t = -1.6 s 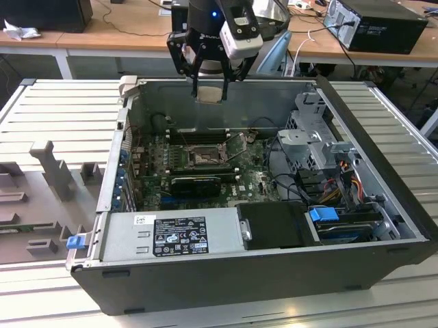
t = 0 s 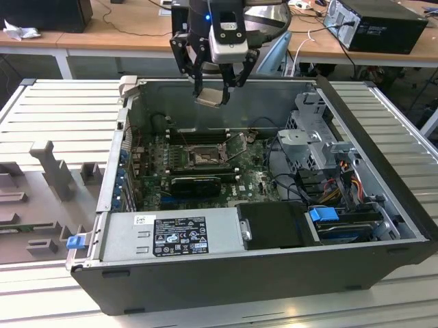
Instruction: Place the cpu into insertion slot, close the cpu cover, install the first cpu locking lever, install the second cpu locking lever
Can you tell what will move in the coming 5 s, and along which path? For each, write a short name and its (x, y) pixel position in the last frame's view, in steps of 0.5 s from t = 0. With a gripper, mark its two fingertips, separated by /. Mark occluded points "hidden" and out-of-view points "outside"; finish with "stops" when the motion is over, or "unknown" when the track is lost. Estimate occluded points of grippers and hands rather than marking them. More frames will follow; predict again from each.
silver CPU chip: (210, 98) (210, 99) (211, 100) (211, 100) (211, 101) (212, 102) (212, 102) (212, 103) stops
gripper: (224, 103)/(200, 97) (224, 105)/(201, 99) (224, 106)/(201, 99) (224, 107)/(202, 100) (224, 108)/(203, 100) (224, 109)/(203, 100) (224, 111)/(204, 101) (224, 112)/(205, 102) stops

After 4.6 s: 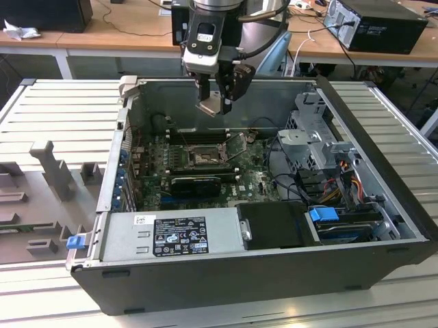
gripper: (224, 114)/(206, 103) (224, 115)/(207, 104) (224, 116)/(207, 104) (224, 117)/(207, 105) (224, 118)/(208, 106) (224, 120)/(208, 107) (223, 121)/(209, 108) (223, 122)/(210, 108) stops

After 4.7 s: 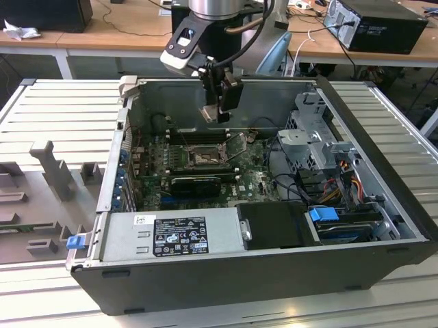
silver CPU chip: (214, 113) (215, 114) (215, 114) (216, 117) (215, 121) (215, 123) (215, 124) (214, 127) (214, 129) (214, 130) (214, 132)
gripper: (222, 123)/(213, 109) (222, 124)/(214, 109) (221, 125)/(215, 110) (220, 128)/(216, 113) (219, 132)/(216, 117) (219, 134)/(216, 119) (218, 135)/(215, 120) (218, 138)/(215, 123) (218, 139)/(215, 124) (218, 140)/(215, 125) (217, 144)/(214, 128)

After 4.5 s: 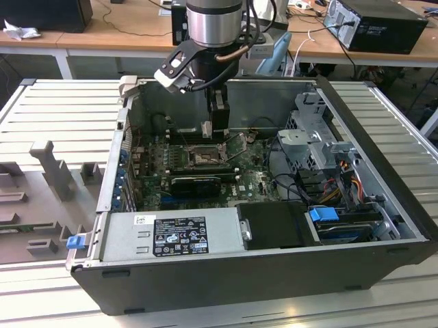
silver CPU chip: (214, 130) (214, 132) (213, 135) (213, 138) (213, 141) (212, 146) (211, 147) (210, 147) (208, 148) (206, 149) (206, 152)
gripper: (218, 140)/(215, 125) (217, 144)/(214, 128) (217, 145)/(214, 130) (216, 149)/(213, 134) (215, 154)/(213, 139) (214, 157)/(212, 142) (214, 157)/(211, 143) (213, 158)/(210, 143) (212, 158)/(209, 143) (208, 159)/(206, 144) (207, 163)/(206, 148)

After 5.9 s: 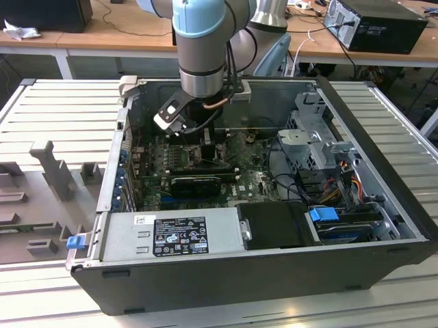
gripper: (207, 165)/(205, 151) (207, 166)/(205, 152) (207, 167)/(205, 153) (207, 168)/(205, 151) (207, 166)/(205, 150) (207, 164)/(205, 148) (207, 162)/(205, 148) (206, 157)/(206, 153) (206, 154)/(206, 154) (206, 153)/(206, 153) (211, 153)/(211, 153)

